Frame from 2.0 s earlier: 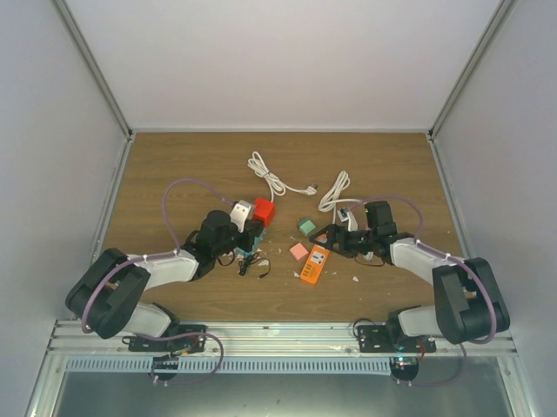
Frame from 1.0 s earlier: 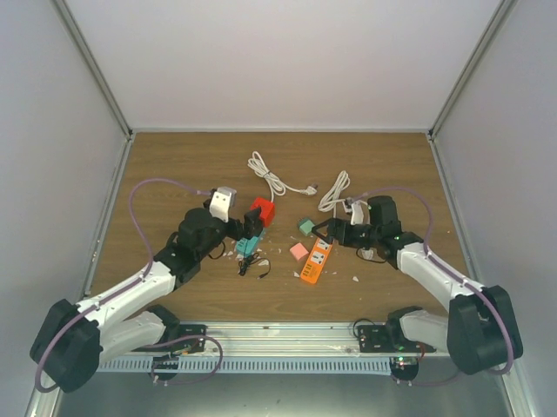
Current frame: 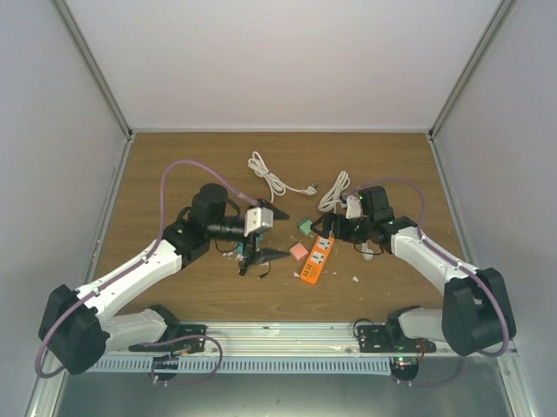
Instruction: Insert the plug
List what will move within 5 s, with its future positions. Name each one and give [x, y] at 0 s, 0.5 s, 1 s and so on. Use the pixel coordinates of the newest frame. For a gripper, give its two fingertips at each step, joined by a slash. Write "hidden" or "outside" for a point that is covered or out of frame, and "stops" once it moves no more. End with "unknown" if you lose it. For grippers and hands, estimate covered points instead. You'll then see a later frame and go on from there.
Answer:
white plug: [367, 253] [367, 253] [367, 253] [367, 253] [365, 252] [362, 251] [361, 251] [360, 249] [354, 248] [349, 245] [349, 245]
robot's left gripper: [288, 218]/[288, 255] [290, 219]/[294, 255] [242, 181]/[267, 204] [230, 177]/[255, 193] [227, 178]/[252, 194] [239, 166]/[261, 182] [236, 167]/[257, 186] [215, 166]/[243, 173] [209, 166]/[238, 171] [221, 165]/[249, 174] [239, 172]/[262, 193]
robot's right gripper: [311, 227]/[334, 232] [327, 222]/[355, 226] [343, 230]/[372, 238] [349, 225]/[375, 237] [350, 224]/[368, 233] [352, 222]/[364, 227] [351, 224]/[363, 229] [351, 222]/[363, 226] [348, 215]/[358, 218] [338, 206]/[354, 211] [337, 224]/[354, 228]

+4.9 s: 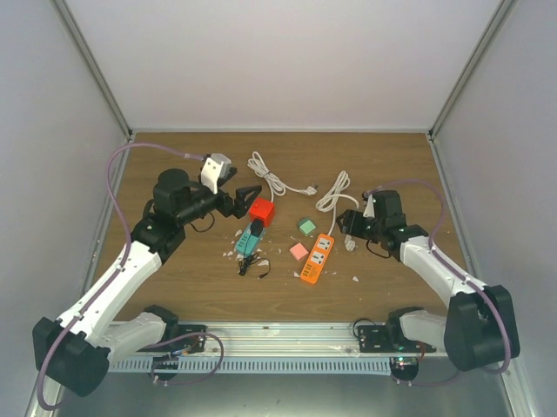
white plug: [350, 244] [348, 246] [344, 247] [339, 240] [336, 235] [332, 236] [325, 233] [324, 228] [325, 223] [328, 220] [328, 220]
robot's left gripper: [236, 170]/[261, 188] [229, 176]/[255, 193] [271, 204]/[278, 238] [278, 211]/[280, 250] [242, 132]/[275, 146] [280, 160]/[293, 192] [277, 200]/[291, 228] [289, 209]/[306, 236] [313, 210]/[327, 231] [318, 208]/[336, 235] [321, 212]/[333, 230]
robot's right gripper: [337, 220]/[355, 224] [338, 234]/[351, 236] [340, 238]/[343, 238] [335, 229]/[338, 229] [333, 224]/[336, 224] [331, 225]/[334, 225] [320, 221]/[322, 221] [322, 214]/[324, 215] [325, 211]/[326, 212] [328, 207]/[330, 208] [329, 206]/[330, 207]

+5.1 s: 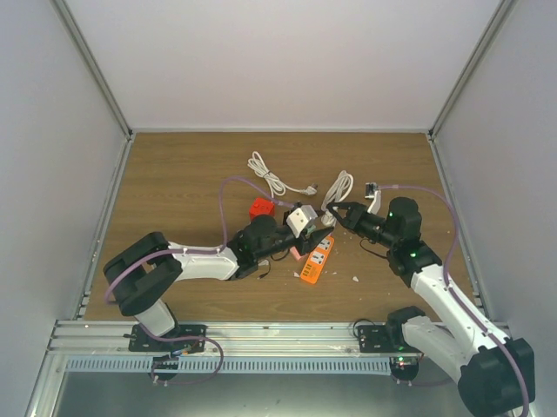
white plug: [328, 220] [328, 220] [328, 220] [327, 219] [305, 211] [296, 215] [289, 217] [285, 218] [280, 217] stops
orange power strip: [317, 258] [317, 258] [317, 258] [317, 258] [317, 258] [317, 258] [317, 258] [317, 260] [315, 265] [313, 269] [312, 269]
robot's left gripper: [322, 214]/[333, 229] [322, 216]/[331, 231] [323, 214]/[333, 232] [327, 215]/[332, 225] [305, 212]/[311, 221] [290, 214]/[292, 225] [287, 215]/[287, 225] [283, 214]/[282, 225] [278, 213]/[276, 224] stops
robot's right gripper: [329, 206]/[330, 207] [328, 206]/[330, 207] [328, 206]/[330, 207] [329, 206]/[331, 207] [323, 206]/[338, 212] [323, 216]/[345, 211] [324, 215]/[342, 193] [305, 225]/[316, 202] [283, 230]/[290, 210] [281, 229]/[287, 209] [279, 222]/[282, 211]

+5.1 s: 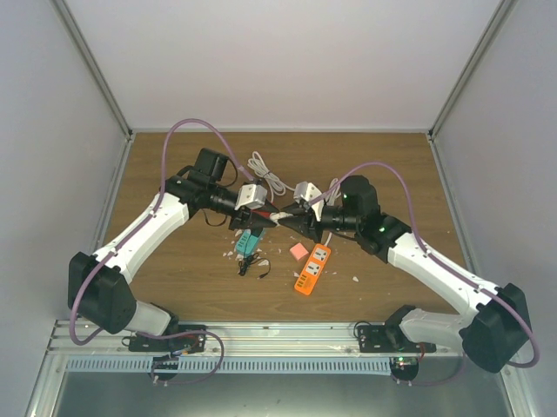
white plug: [277, 217] [276, 215] [276, 206] [271, 192] [266, 201] [264, 203] stops
robot's left gripper: [277, 213]/[275, 225] [273, 200]/[270, 223] [242, 173]/[254, 198] [225, 181]/[245, 192] stops
robot's right gripper: [279, 221]/[282, 211] [279, 220]/[281, 213] [280, 210]/[283, 204] [273, 191]/[277, 186] [268, 201]/[271, 197] [266, 205]/[270, 201] [267, 204]/[271, 200] [267, 204]/[270, 200] [268, 206]/[272, 202] [271, 207]/[275, 204] [265, 207]/[270, 204]

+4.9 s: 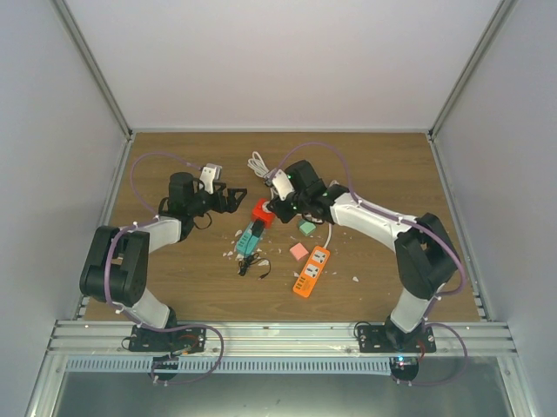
white plug: [267, 207] [259, 205] [257, 205] [256, 206] [254, 206] [254, 206] [260, 208] [258, 206] [258, 206] stops
red cube socket: [264, 213] [255, 210] [253, 210] [252, 209] [250, 209] [250, 208] [255, 210] [254, 210] stops
robot's left gripper: [225, 185]/[246, 191] [225, 186]/[246, 192] [225, 186]/[246, 192] [225, 186]/[246, 192] [225, 187]/[246, 193] [225, 187]/[246, 193] [224, 186]/[245, 192] [224, 187]/[245, 194] [222, 187]/[243, 193] [224, 202]/[240, 205] [232, 214]/[243, 215]
robot's right gripper: [269, 208]/[273, 204] [260, 207]/[264, 203] [258, 211]/[262, 207] [256, 211]/[260, 207] [255, 211]/[259, 207] [256, 210]/[260, 206] [264, 221]/[275, 210] [271, 193]/[299, 170] [281, 232]/[302, 212] [261, 245]/[274, 234] [254, 225]/[264, 219]

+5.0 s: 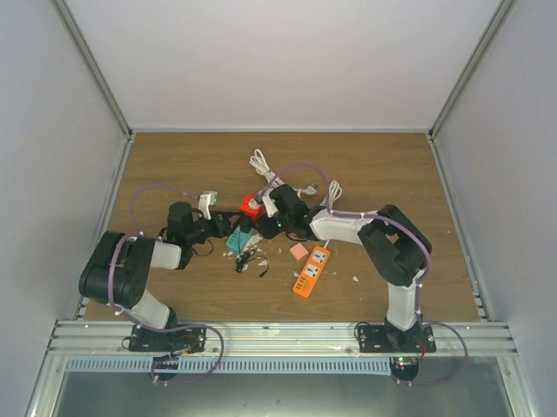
white plug: [254, 203] [249, 195] stops
red cube socket: [251, 207] [245, 198] stops
teal power strip with black adapter: [240, 235] [235, 226] stops
robot's left gripper: [232, 214]/[243, 215] [232, 210]/[244, 209] [226, 201]/[242, 200] [204, 186]/[229, 191] [227, 213]/[249, 224] [265, 247]/[284, 264] [281, 252]/[299, 270] [287, 247]/[301, 263] [290, 245]/[304, 263] [296, 250]/[304, 260] [289, 248]/[298, 257]
robot's right gripper: [254, 225]/[264, 219] [249, 215]/[258, 208] [241, 223]/[250, 211] [262, 229]/[282, 203] [294, 234]/[324, 227] [310, 244]/[343, 240] [321, 239]/[354, 238] [321, 240]/[353, 238] [318, 240]/[350, 237] stops

